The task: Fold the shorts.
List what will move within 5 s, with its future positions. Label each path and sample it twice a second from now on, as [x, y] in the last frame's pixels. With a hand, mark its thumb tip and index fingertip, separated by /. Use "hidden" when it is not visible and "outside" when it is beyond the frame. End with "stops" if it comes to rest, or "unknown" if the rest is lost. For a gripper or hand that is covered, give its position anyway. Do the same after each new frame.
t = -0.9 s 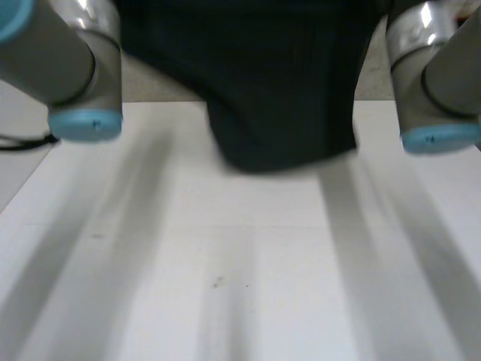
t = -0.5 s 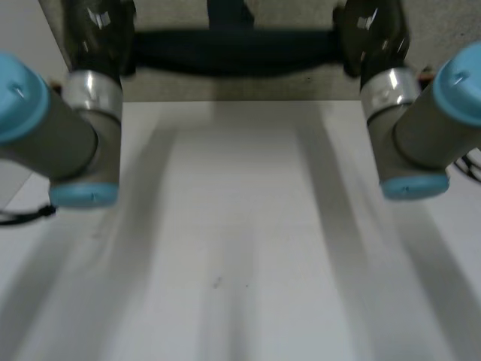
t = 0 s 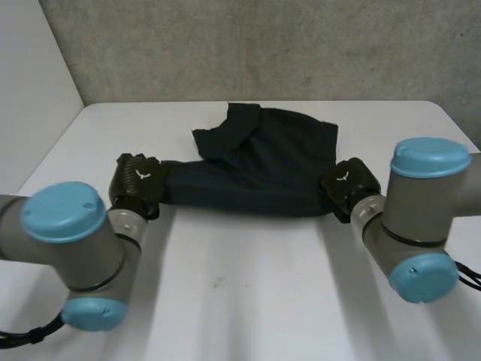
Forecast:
dark shorts: [256, 165] [256, 224] [254, 227] [252, 229] [249, 228] [246, 227] [245, 227] [245, 227] [245, 227] [248, 234] [263, 261]
left black robot hand: [164, 184]/[165, 170] [159, 256]/[162, 240] [182, 219]/[187, 204] [204, 183]/[212, 168] [202, 169]/[209, 156] [200, 155]/[205, 145] [188, 173]/[194, 159] [173, 197]/[182, 180] [161, 228]/[171, 209] [157, 278]/[162, 263] [141, 287]/[148, 270]
right black robot hand: [328, 199]/[323, 183] [346, 265]/[340, 250] [347, 265]/[340, 249] [348, 264]/[340, 248] [349, 266]/[341, 251] [349, 268]/[343, 253] [349, 264]/[342, 248] [348, 259]/[341, 241] [348, 255]/[340, 235] [355, 266]/[347, 247] [381, 297]/[371, 276]

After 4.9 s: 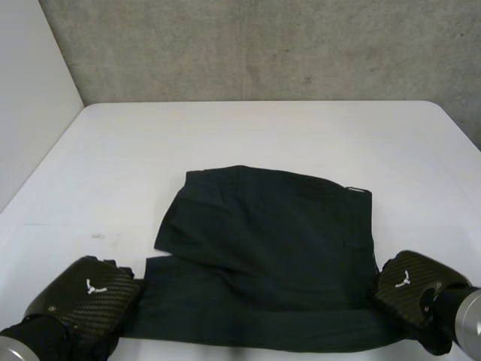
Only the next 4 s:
dark shorts: [262, 266] [269, 240] [277, 214] [286, 219] [282, 216] [251, 223] [248, 234] stops
left black robot hand: [135, 299]/[141, 285] [163, 236]/[173, 210] [192, 173]/[205, 135] [174, 197]/[189, 135] [154, 208]/[168, 126] [176, 178]/[188, 97] [202, 250]/[211, 186] [160, 195]/[168, 117] [125, 139]/[133, 47]
right black robot hand: [381, 309]/[372, 293] [379, 246]/[368, 209] [377, 183]/[363, 125] [378, 187]/[366, 149] [312, 203]/[301, 180] [260, 194]/[240, 132] [284, 241]/[267, 184] [350, 184]/[340, 111] [395, 131]/[390, 44]

